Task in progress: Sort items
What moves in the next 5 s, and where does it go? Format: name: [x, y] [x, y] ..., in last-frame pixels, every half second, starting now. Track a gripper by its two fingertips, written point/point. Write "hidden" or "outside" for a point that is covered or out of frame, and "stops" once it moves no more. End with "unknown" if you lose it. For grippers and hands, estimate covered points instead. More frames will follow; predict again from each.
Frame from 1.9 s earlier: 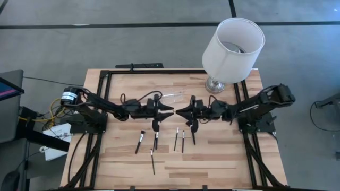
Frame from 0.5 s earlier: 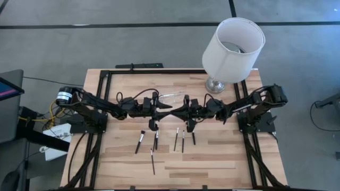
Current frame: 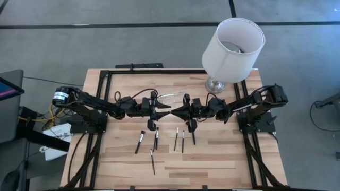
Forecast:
robot's left gripper: [171, 107]/[171, 112] [171, 110]/[170, 114] [170, 109]/[170, 114] [171, 109]/[171, 112] [171, 109]/[170, 111] [170, 109]/[170, 112] [170, 108]/[170, 112] [170, 109]/[170, 113] [170, 109]/[170, 113] [170, 109]/[170, 113] [163, 108]/[163, 112]

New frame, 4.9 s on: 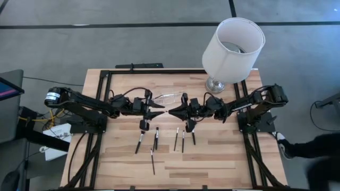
thin black brush with tan tip: [177, 111] [177, 111] [177, 111] [177, 111] [177, 111] [177, 110] [176, 106] [173, 95] [165, 90] [164, 96] [165, 95]
robot's left gripper: [165, 107]/[164, 112] [164, 108]/[163, 112] [167, 108]/[167, 112] [168, 108]/[167, 112] [168, 107]/[167, 111] [168, 108]/[167, 111] [168, 107]/[168, 107] [168, 97]/[168, 97] [163, 89]/[163, 89] [162, 93]/[162, 93] [161, 89]/[162, 92]
robot's right gripper: [169, 112]/[169, 112] [169, 112]/[169, 111] [169, 111]/[169, 111] [169, 111]/[169, 111] [169, 111]/[169, 111] [169, 110]/[169, 110] [169, 107]/[169, 106] [169, 96]/[172, 91] [169, 104]/[172, 97] [169, 107]/[171, 100] [173, 122]/[175, 116]

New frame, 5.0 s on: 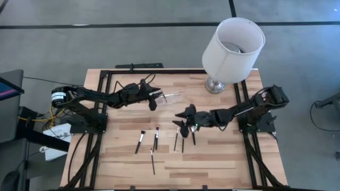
fan makeup brush: [193, 133] [193, 133] [192, 122] [191, 112] [190, 102] [176, 89] stops
robot's left gripper: [161, 89]/[162, 92] [161, 88]/[163, 92] [161, 88]/[163, 92] [161, 88]/[163, 92] [161, 88]/[163, 92] [161, 88]/[163, 92] [161, 88]/[163, 92] [161, 88]/[163, 92] [153, 92]/[155, 96] [147, 121]/[149, 125] [144, 133]/[147, 136]
robot's right gripper: [173, 122]/[175, 116] [189, 133]/[192, 130] [190, 130]/[194, 127] [192, 126]/[193, 125] [188, 98]/[190, 97] [172, 83]/[173, 82] [171, 86]/[172, 85] [169, 85]/[173, 82] [175, 96]/[180, 90] [187, 104]/[190, 99] [172, 92]/[175, 88]

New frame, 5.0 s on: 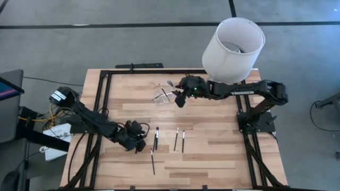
thick blush brush: [140, 142] [140, 142] hidden hidden [151, 97] [160, 87] [165, 90] [165, 94] [164, 95] stops
robot's left gripper: [144, 133]/[147, 136] [140, 131]/[142, 135] [142, 132]/[145, 135] [145, 124]/[146, 124] [150, 97]/[151, 98] [162, 85]/[163, 86] [167, 85]/[168, 87] [168, 89]/[169, 91] [160, 81]/[161, 83] [148, 90]/[149, 93] [147, 91]/[148, 93]
robot's right gripper: [172, 92]/[175, 88] [169, 97]/[172, 92] [169, 100]/[171, 95] [169, 99]/[171, 95] [177, 101]/[178, 97] [188, 102]/[189, 100] [191, 108]/[193, 106] [188, 107]/[190, 105] [185, 107]/[187, 105] [181, 128]/[181, 122] [186, 144]/[181, 137]

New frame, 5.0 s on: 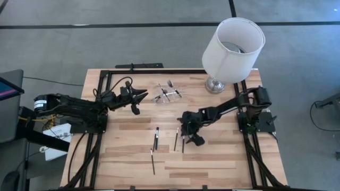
small black brush with silver ferrule: [183, 142] [182, 140] [181, 139] [181, 138] [181, 138] [181, 137] [180, 133] [177, 130] [174, 125] [173, 123] [172, 120]
slim black brush with pale tip: [176, 139] [176, 139] [175, 138] [174, 138] [174, 138] [173, 137] [169, 131] stops
robot's left gripper: [147, 91]/[148, 93] [147, 90]/[148, 92] [147, 90]/[148, 92] [147, 90]/[148, 92] [147, 90]/[148, 92] [147, 90]/[148, 92] [158, 111]/[158, 114] [167, 119]/[167, 124] [171, 122]/[171, 128] [171, 122]/[171, 127] [171, 121]/[171, 122]
robot's right gripper: [186, 144]/[181, 137] [185, 142]/[182, 138] [182, 141]/[181, 139] [183, 142]/[181, 137] [184, 138]/[182, 134] [182, 137]/[182, 136] [181, 132]/[181, 131] [178, 129]/[178, 128] [175, 124]/[175, 124] [173, 123]/[173, 122] [171, 121]/[171, 119]

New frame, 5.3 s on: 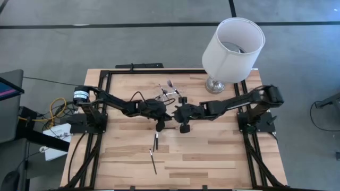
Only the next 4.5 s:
small black brush with silver ferrule: [173, 118] [168, 105] [167, 101] [168, 102] [168, 102] [167, 102] [167, 101] [168, 99] [168, 95] [167, 96]
robot's left gripper: [172, 119]/[172, 119] [167, 94]/[167, 95] [168, 99]/[168, 100] [168, 102]/[167, 103] [168, 102]/[167, 103] [167, 102]/[167, 103] [168, 99]/[167, 103] [164, 87]/[166, 91] [161, 83]/[163, 86] [163, 86]/[164, 89]
robot's right gripper: [172, 116]/[172, 113] [186, 104]/[187, 101] [171, 97]/[172, 94] [167, 102]/[168, 99] [167, 104]/[167, 98] [167, 101]/[167, 101] [166, 101]/[166, 100] [170, 94]/[170, 93] [170, 92]/[171, 91] [167, 97]/[169, 94]

